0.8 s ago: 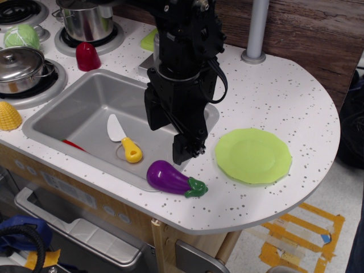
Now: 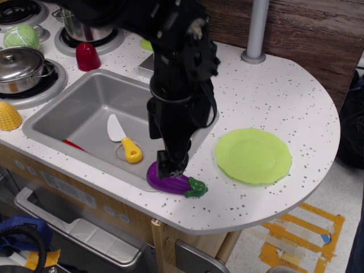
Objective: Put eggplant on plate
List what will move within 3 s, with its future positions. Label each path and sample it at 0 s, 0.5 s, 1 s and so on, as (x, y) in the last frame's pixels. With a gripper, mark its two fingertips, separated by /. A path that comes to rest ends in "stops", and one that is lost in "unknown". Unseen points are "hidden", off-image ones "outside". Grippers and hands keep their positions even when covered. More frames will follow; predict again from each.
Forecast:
purple toy eggplant: (175, 180) (175, 180) (175, 180) (175, 180) (177, 180) (174, 178) (181, 164)
black robot gripper: (167, 177)/(156, 138) (165, 185)/(171, 147) (163, 192)/(179, 155) (164, 196)/(179, 160) (165, 198)/(176, 167) (160, 196)/(169, 168) (168, 182)/(177, 154)

